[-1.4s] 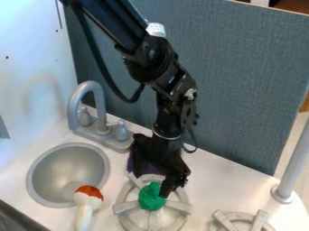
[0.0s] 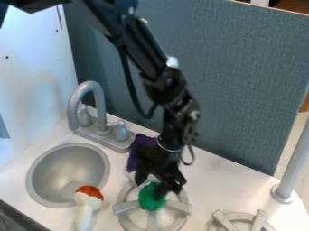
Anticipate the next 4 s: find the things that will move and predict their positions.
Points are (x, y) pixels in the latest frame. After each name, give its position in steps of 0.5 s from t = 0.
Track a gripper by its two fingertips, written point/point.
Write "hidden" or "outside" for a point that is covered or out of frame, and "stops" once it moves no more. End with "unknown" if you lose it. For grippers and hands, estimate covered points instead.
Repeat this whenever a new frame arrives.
green toy broccoli: (152, 196) (150, 195) (145, 187) (156, 223) hidden hidden hidden hidden hidden
black robot gripper: (139, 184)/(157, 200) (142, 187)/(153, 197) (133, 182)/(146, 192) (144, 218)/(156, 229) outside outside outside outside (80, 179)/(112, 191)

